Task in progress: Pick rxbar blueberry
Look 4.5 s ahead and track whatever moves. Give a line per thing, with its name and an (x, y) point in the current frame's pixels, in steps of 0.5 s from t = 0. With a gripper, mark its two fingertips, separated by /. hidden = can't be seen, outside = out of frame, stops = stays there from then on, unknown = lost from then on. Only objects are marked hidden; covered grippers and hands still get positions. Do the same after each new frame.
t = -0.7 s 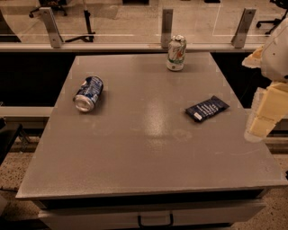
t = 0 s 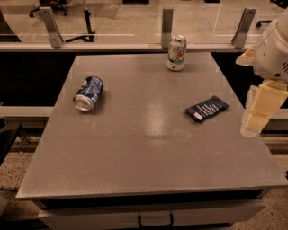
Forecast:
dark blue RXBAR snack bar: (207, 109) (207, 109) (207, 109) (207, 109) (207, 109) (207, 109) (207, 109) (207, 111) (204, 111) (200, 107)
robot gripper: (247, 134)/(237, 62) (246, 128)/(228, 66) (242, 125)/(219, 72) (237, 124)/(210, 77) (233, 124)/(205, 82) (227, 125)/(201, 87) (217, 123)/(201, 97) (211, 117)/(202, 102) (208, 117)/(200, 102) (203, 112)/(197, 97)

